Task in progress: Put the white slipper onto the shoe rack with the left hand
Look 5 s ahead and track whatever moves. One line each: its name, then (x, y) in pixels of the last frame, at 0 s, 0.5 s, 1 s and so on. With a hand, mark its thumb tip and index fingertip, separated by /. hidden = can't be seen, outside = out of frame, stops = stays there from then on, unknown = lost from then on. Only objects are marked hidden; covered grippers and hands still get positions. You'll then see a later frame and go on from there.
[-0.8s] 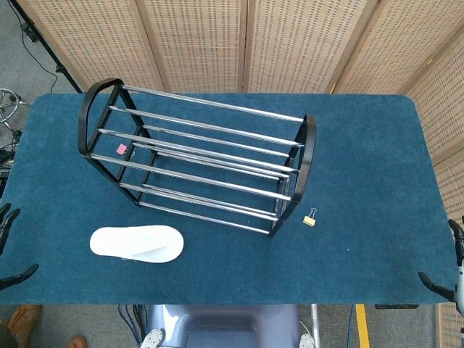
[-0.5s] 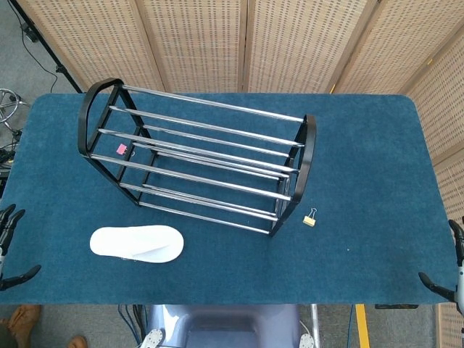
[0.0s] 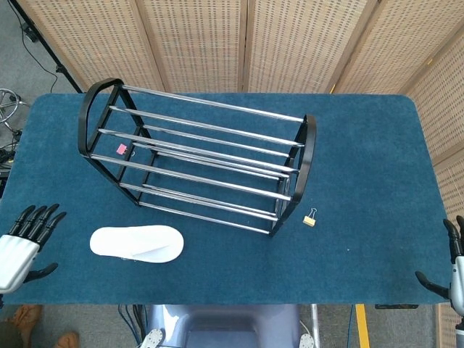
white slipper: (137, 244) (137, 244) (137, 244) (137, 244) (136, 247) (138, 249) (143, 247) (151, 237) (159, 223) (165, 210) (169, 200)
left robot hand: (57, 265)/(66, 213) (101, 243)/(122, 217) (138, 247)/(161, 231) (149, 250)/(171, 234) (155, 252)/(171, 242) (155, 252)/(166, 247) (155, 248)/(166, 241) (162, 234)/(173, 227) (170, 215)/(179, 208) (174, 199)/(182, 191) (178, 185)/(185, 176)
right robot hand: (416, 273)/(444, 220) (423, 272)/(456, 220) (426, 272)/(460, 220) (427, 272)/(462, 220) (427, 273)/(462, 220) (426, 273)/(461, 221) (425, 274)/(460, 221) (425, 273)/(461, 221) (430, 272)/(463, 221) stops

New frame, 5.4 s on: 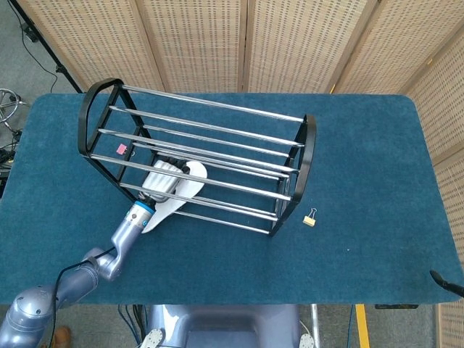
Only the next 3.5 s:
left robot hand: (181, 179)/(189, 170) (181, 174)/(189, 162) (176, 178)/(185, 159) (175, 181)/(186, 144) (174, 186)/(184, 154) (182, 198)/(194, 170) (189, 222)/(209, 196) (184, 253)/(210, 233)
right robot hand: (430, 271)/(463, 220) (431, 270)/(463, 220) (430, 271)/(463, 220) (428, 272)/(463, 220) (426, 272)/(461, 220) (425, 272)/(459, 220) (423, 273)/(457, 220) (422, 274)/(455, 221)

